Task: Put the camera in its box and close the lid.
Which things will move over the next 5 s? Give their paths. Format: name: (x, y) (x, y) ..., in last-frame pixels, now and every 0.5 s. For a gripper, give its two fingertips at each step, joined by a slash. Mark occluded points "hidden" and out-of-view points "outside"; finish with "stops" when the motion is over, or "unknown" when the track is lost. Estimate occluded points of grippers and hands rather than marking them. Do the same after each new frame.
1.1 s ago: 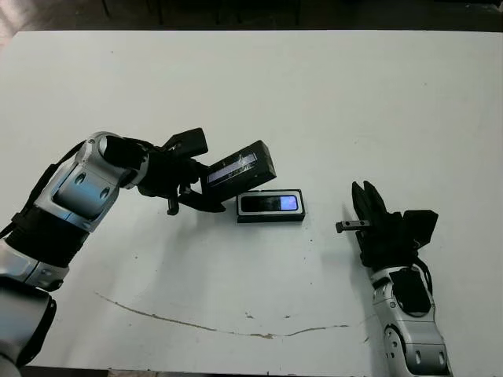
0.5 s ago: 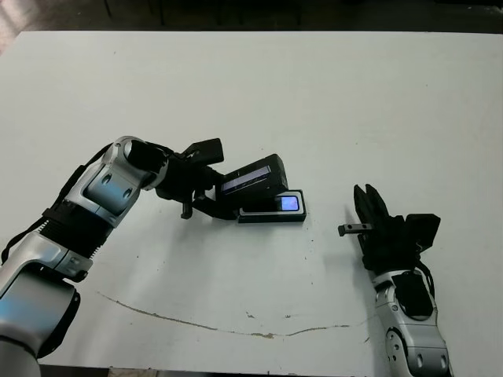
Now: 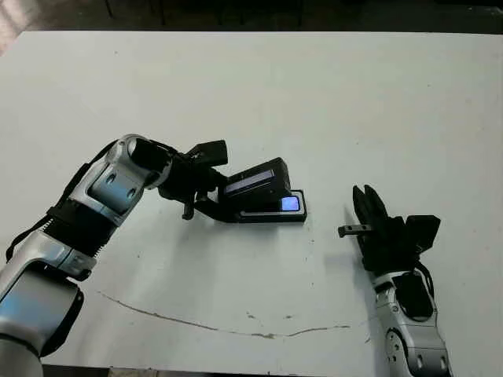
black box lid: (255, 185) (257, 195) (270, 199) (279, 203) (279, 205) (271, 205) stops
left gripper: (239, 221)/(233, 184) (239, 229)/(237, 192) (252, 227)/(250, 192) (260, 227)/(259, 192) (264, 229)/(263, 190) (266, 235)/(261, 174) (228, 215)/(214, 159) (231, 169)/(200, 133) (253, 147)/(225, 133) (273, 175)/(262, 171) (268, 193)/(260, 186)

